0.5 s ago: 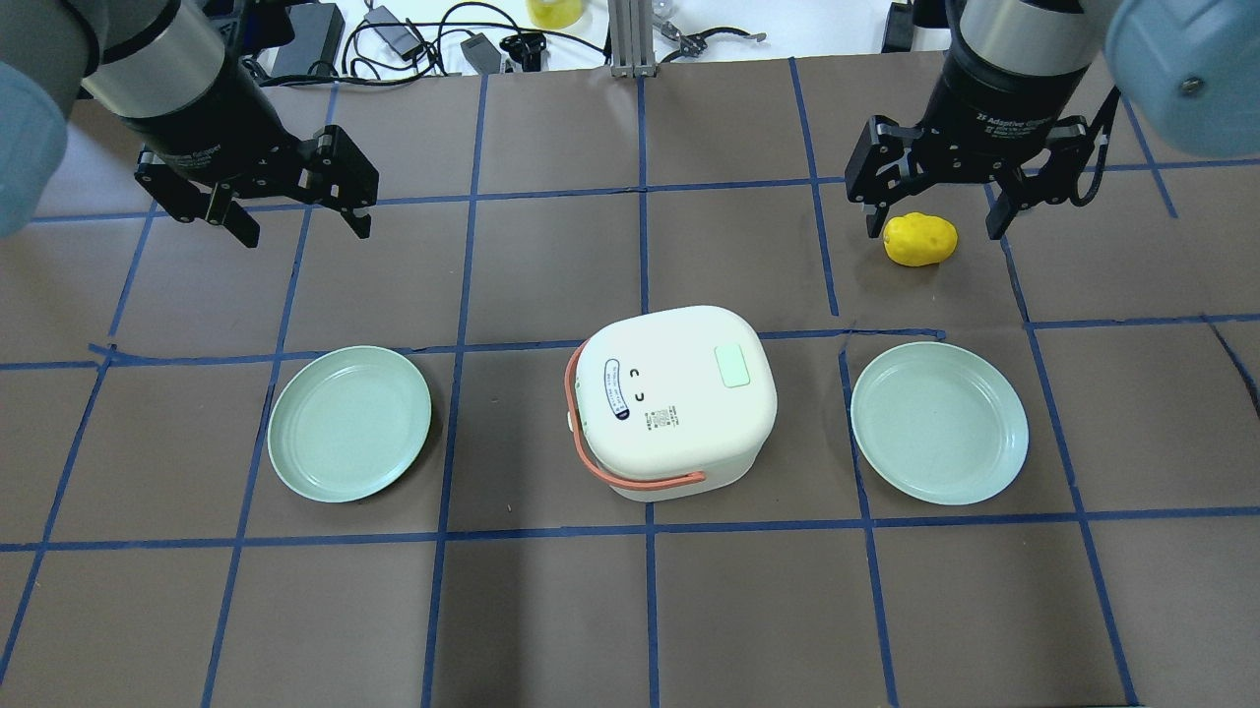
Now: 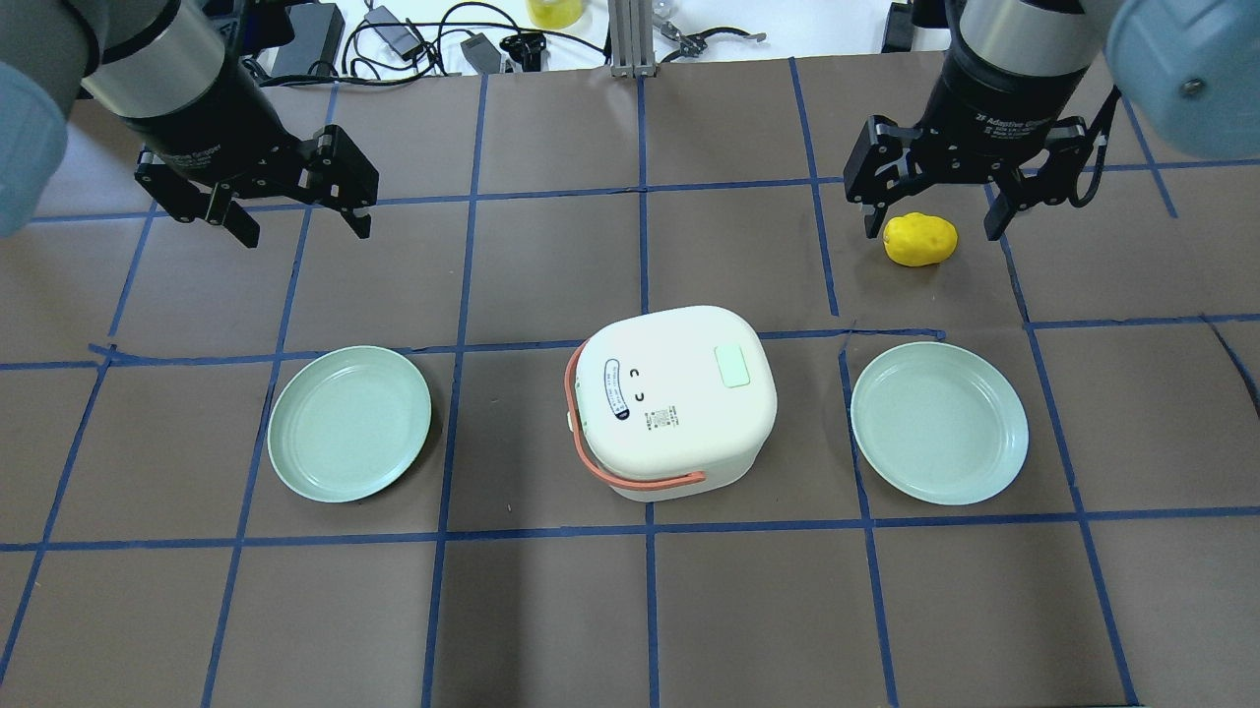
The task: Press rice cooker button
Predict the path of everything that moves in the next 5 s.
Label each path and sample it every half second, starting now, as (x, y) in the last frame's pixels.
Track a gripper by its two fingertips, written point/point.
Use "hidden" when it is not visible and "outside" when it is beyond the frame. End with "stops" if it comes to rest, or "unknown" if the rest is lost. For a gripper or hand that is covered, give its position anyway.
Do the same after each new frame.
robot's right gripper: (875, 229)/(986, 231) (873, 223)/(984, 226) (874, 213)/(987, 216) (877, 214)/(990, 217) (876, 221)/(988, 223) (874, 221)/(980, 223) (857, 245)/(875, 246) (799, 280)/(799, 280) (761, 307)/(761, 307) (748, 330)/(748, 330) (746, 347)/(746, 347)

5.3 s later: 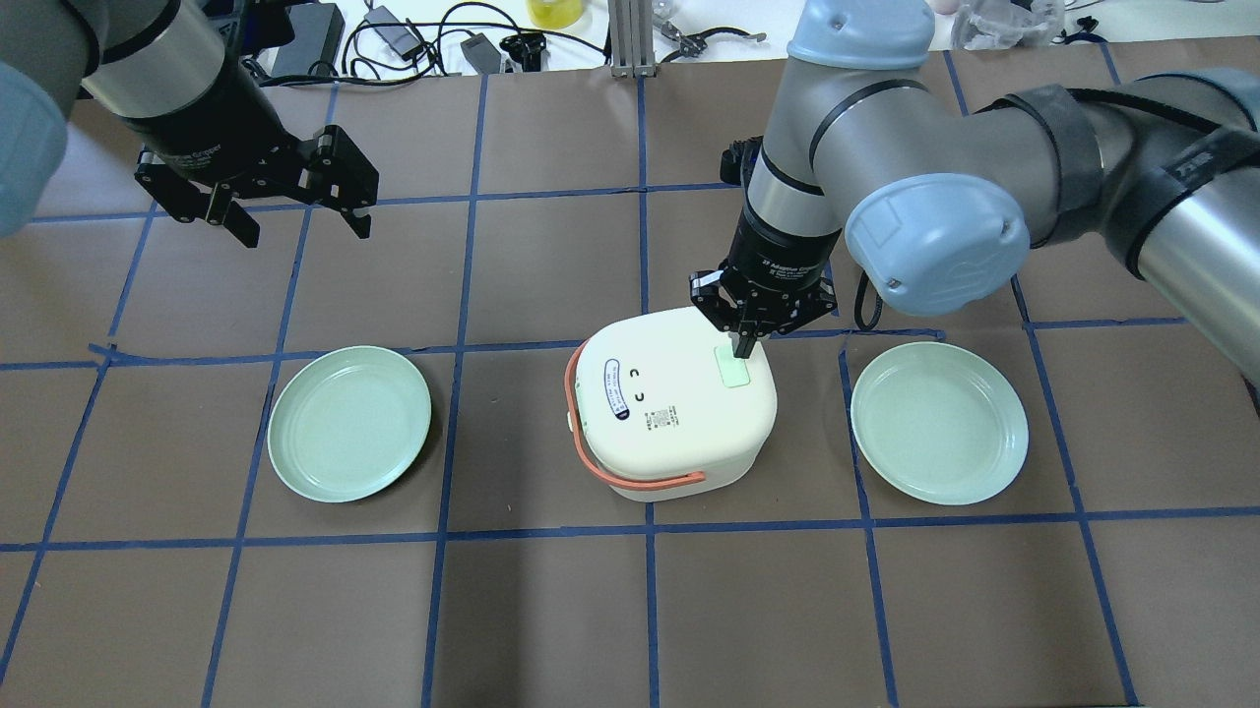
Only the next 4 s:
white rice cooker lid: (675, 389) (675, 389) (675, 389) (673, 386) (665, 375) (624, 365) (583, 362) stops
robot's right gripper: (739, 350)/(739, 350) (731, 360)/(731, 360) (731, 363)/(731, 363) (732, 353)/(732, 353) (711, 305)/(732, 310) (727, 258)/(826, 274) (798, 227)/(901, 234) (843, 243)/(950, 238) (859, 274)/(973, 264)

